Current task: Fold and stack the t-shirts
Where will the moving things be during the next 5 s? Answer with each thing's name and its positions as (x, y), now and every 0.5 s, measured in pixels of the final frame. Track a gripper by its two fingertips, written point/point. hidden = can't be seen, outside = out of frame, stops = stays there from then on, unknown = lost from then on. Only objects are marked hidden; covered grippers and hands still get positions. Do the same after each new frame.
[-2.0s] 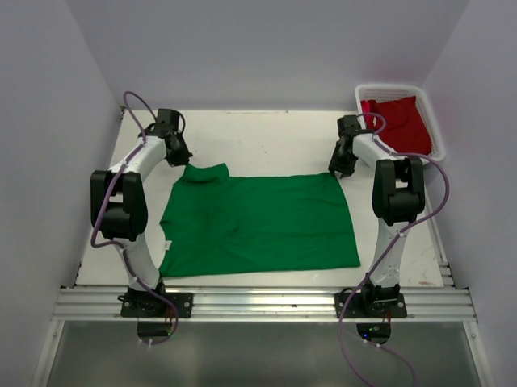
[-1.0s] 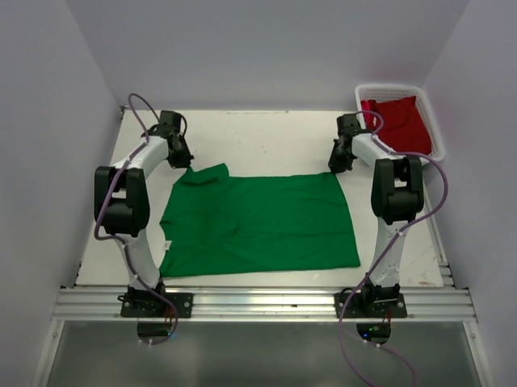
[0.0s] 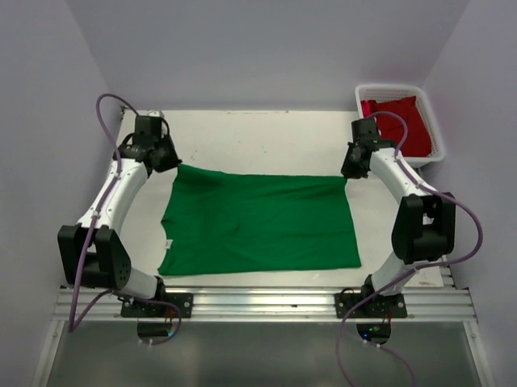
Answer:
green t-shirt: (258, 223) (258, 230) (259, 235) (259, 237) (259, 237) (259, 237) (259, 237) (259, 237) (259, 237) (259, 231) (258, 217)
robot's left gripper: (178, 163)/(178, 163) (173, 185)/(173, 185) (174, 217)/(174, 217) (174, 227)/(174, 227) (174, 237)/(174, 237) (175, 241)/(176, 241) (163, 213)/(178, 207) (189, 202)/(189, 202) (190, 209)/(190, 209) (193, 208)/(193, 208) (202, 174)/(202, 174)
robot's right gripper: (347, 176)/(347, 176) (354, 193)/(354, 193) (355, 211)/(355, 211) (355, 217)/(355, 217) (351, 224)/(351, 224) (348, 224)/(350, 225) (347, 195)/(354, 197) (339, 200)/(339, 200) (337, 202)/(337, 202) (337, 202)/(337, 202) (341, 210)/(341, 210)

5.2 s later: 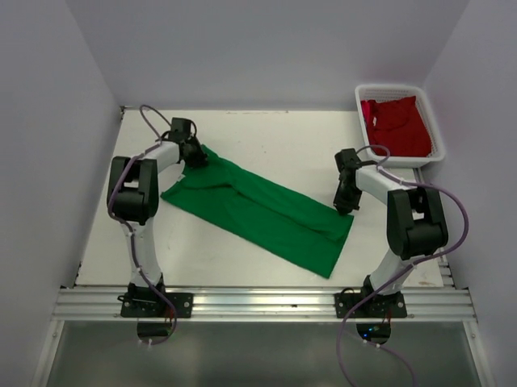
green t-shirt: (258, 210) (254, 204) stops
robot's left gripper: (207, 164)/(207, 164) (223, 145)/(223, 145) (233, 138)/(233, 138) (234, 138)/(239, 135) (212, 123)/(226, 119) (197, 164)/(213, 160) (198, 182)/(213, 179) (196, 183)/(211, 179) (196, 186)/(210, 183) (195, 190)/(210, 187) (195, 191)/(209, 187)
robot's right gripper: (342, 213)/(342, 213) (326, 229)/(326, 229) (313, 252)/(313, 252) (305, 245)/(305, 245) (261, 176)/(280, 174) (247, 157)/(257, 158) (243, 150)/(249, 152) (242, 151)/(244, 152) (242, 159)/(242, 159) (230, 172)/(230, 172) (227, 179)/(234, 182)

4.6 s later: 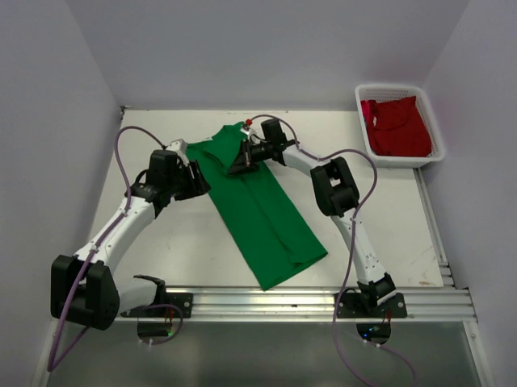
green t-shirt: (253, 206) (253, 206) (253, 206) (253, 206) (253, 206) (253, 206) (253, 206) (254, 204) (261, 193) stops
robot's left gripper: (195, 190)/(210, 187) (195, 191)/(209, 187) (214, 190)/(214, 190) (247, 268)/(253, 269) (243, 292)/(261, 293) (245, 244)/(245, 244) (224, 180)/(224, 180) (227, 171)/(227, 171) (244, 152)/(244, 152) (255, 149)/(255, 149) (227, 140)/(240, 139)
robot's right gripper: (228, 173)/(228, 173) (228, 180)/(235, 183) (243, 165)/(243, 165) (308, 214)/(318, 212) (308, 224)/(324, 223) (305, 222)/(305, 222) (299, 250)/(299, 250) (302, 258)/(302, 258) (295, 258)/(295, 258) (281, 260)/(281, 260) (268, 230)/(288, 227)

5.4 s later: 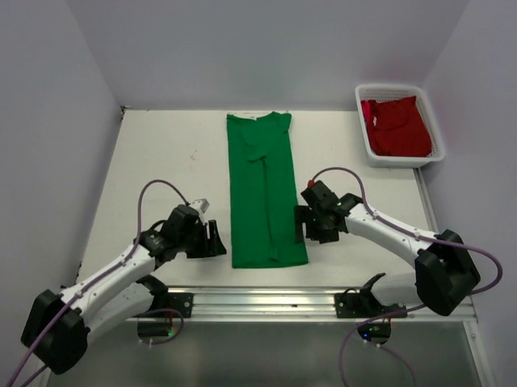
green t-shirt: (264, 191) (264, 191) (264, 191) (264, 191) (263, 183) (262, 172) (262, 167) (262, 164) (262, 162) stops
robot's left gripper: (210, 252)/(226, 250) (219, 268)/(232, 265) (229, 265)/(238, 261) (235, 264)/(235, 264) (230, 244)/(230, 244) (225, 209)/(225, 209) (235, 185)/(235, 185) (232, 176)/(232, 176) (232, 161)/(234, 160) (199, 118)/(224, 113) (213, 199)/(237, 198)
robot's right gripper: (296, 241)/(318, 241) (298, 255)/(313, 257) (297, 258)/(303, 259) (301, 259)/(301, 259) (297, 239)/(297, 239) (295, 208)/(295, 208) (291, 193)/(291, 193) (294, 180)/(294, 180) (289, 158)/(294, 159) (290, 148)/(314, 151) (297, 183)/(314, 186)

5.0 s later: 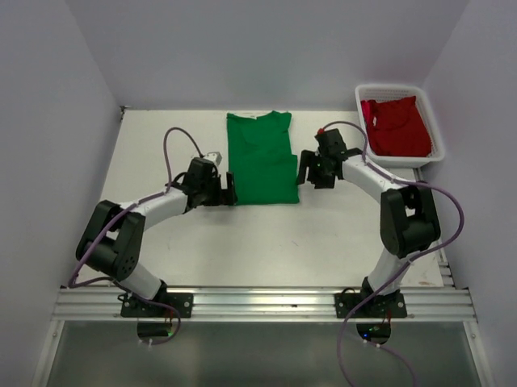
green t-shirt: (262, 160) (262, 160) (262, 160) (258, 179) (254, 197) (247, 193) (238, 173) (235, 164) stops
robot's left gripper: (212, 199)/(237, 199) (218, 200)/(239, 198) (235, 194)/(246, 192) (234, 217)/(234, 217) (225, 228)/(225, 228) (219, 201)/(219, 201) (210, 170)/(211, 170) (171, 135)/(192, 121) (216, 153)/(221, 151) (242, 151)/(243, 149) (237, 158)/(238, 156)
robot's right gripper: (297, 183)/(314, 186) (288, 196)/(299, 199) (291, 200)/(292, 200) (294, 218)/(294, 218) (298, 224)/(298, 224) (284, 187)/(284, 187) (265, 151)/(266, 151) (267, 139)/(286, 145) (273, 149)/(273, 149) (248, 138)/(248, 138) (248, 158)/(248, 158)

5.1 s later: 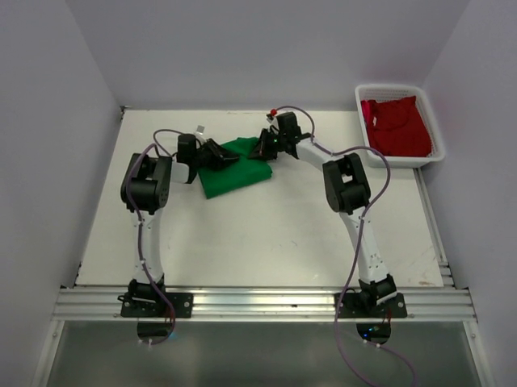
green t-shirt: (233, 167) (234, 198) (243, 238) (243, 237) (242, 235) (242, 235) (242, 232) (243, 222) (243, 212) (244, 210) (250, 207)
robot's left gripper: (237, 159)/(238, 157) (243, 201)/(244, 200) (243, 229)/(244, 228) (226, 213)/(227, 212) (216, 252)/(217, 252) (214, 256)/(214, 256) (214, 256)/(214, 256) (213, 255)/(213, 255) (203, 264)/(222, 254) (216, 247)/(232, 232) (227, 227)/(240, 209)
robot's right gripper: (248, 159)/(248, 159) (267, 197)/(267, 197) (289, 211)/(289, 211) (268, 207)/(268, 207) (247, 215)/(247, 215) (251, 212)/(251, 212) (245, 225)/(245, 225) (249, 234)/(249, 234) (253, 212)/(253, 212) stops

